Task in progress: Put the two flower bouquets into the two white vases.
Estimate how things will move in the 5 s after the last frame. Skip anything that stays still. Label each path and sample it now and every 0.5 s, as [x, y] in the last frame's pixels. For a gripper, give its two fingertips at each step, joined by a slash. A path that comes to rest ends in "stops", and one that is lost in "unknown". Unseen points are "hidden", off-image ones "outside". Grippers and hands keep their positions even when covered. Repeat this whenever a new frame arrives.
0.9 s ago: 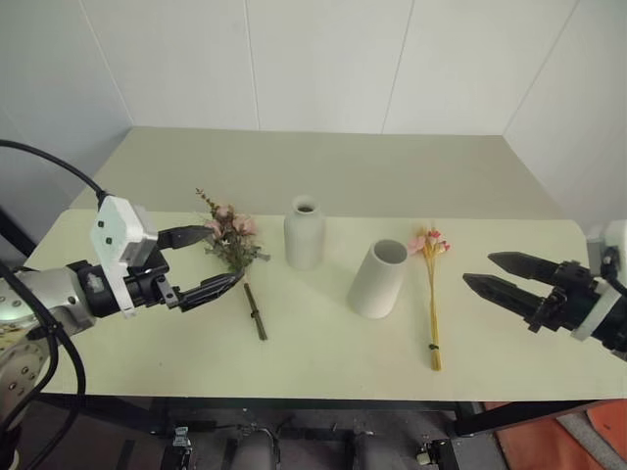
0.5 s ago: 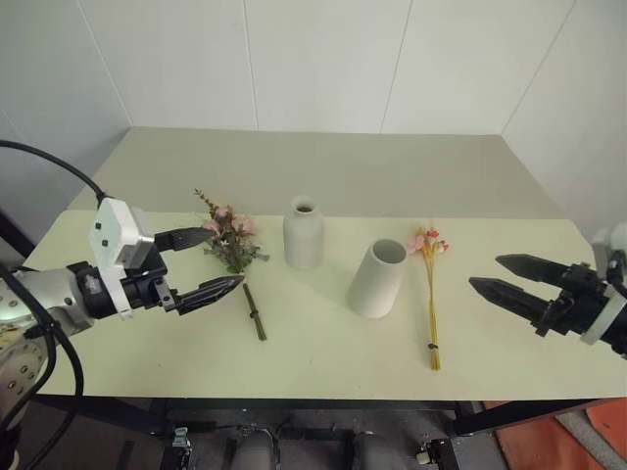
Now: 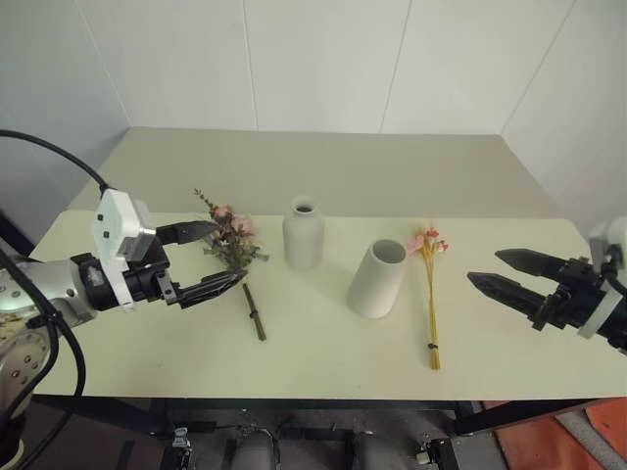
pink rose bouquet with green leaves: [236, 251] [236, 251] [237, 250] [238, 249] [235, 154] [228, 43] [282, 52] [320, 58] [321, 67] [322, 86] [327, 130]
left gripper: [220, 226]/[248, 271] [211, 229]/[238, 265] [228, 251]/[252, 271] [245, 272]/[266, 277] [241, 197]/[249, 200] [240, 98]/[246, 103] [287, 109]/[294, 114] [319, 118]/[327, 123] [319, 127]/[326, 132] [314, 153]/[321, 158] [298, 170]/[313, 182]
right gripper: [494, 254]/[466, 274] [473, 251]/[446, 272] [480, 240]/[454, 266] [486, 229]/[462, 259] [486, 230]/[463, 261] [484, 232]/[461, 263] [491, 233]/[466, 263] [496, 235]/[468, 265] stops

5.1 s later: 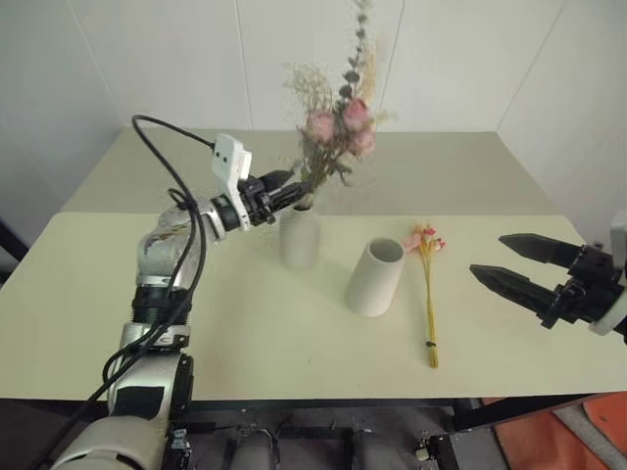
pink rose bouquet with green leaves: [328, 140] [326, 157] stops
yellow wheat bouquet with pink flowers: [430, 280] [430, 280] [430, 280] [439, 259] [500, 170] [505, 79] [452, 76] [446, 85] [424, 135] [427, 176] [429, 186]
left gripper: [295, 172]/[312, 186] [248, 205]/[269, 241] [247, 216]/[262, 260] [246, 225]/[258, 274] [241, 220]/[255, 268] [243, 214]/[253, 262] [242, 214]/[253, 260] [242, 214]/[253, 260] [241, 214]/[253, 260] [236, 213]/[248, 257] [226, 223]/[238, 266]
right gripper: [499, 238]/[469, 266] [476, 247]/[448, 273] [442, 273]/[428, 287] [436, 272]/[431, 278] [487, 200]/[481, 205] [479, 125]/[472, 129] [432, 130]/[425, 134] [425, 135]/[419, 139] [406, 184]/[400, 187] [424, 220]/[397, 231] [447, 255]/[419, 278]

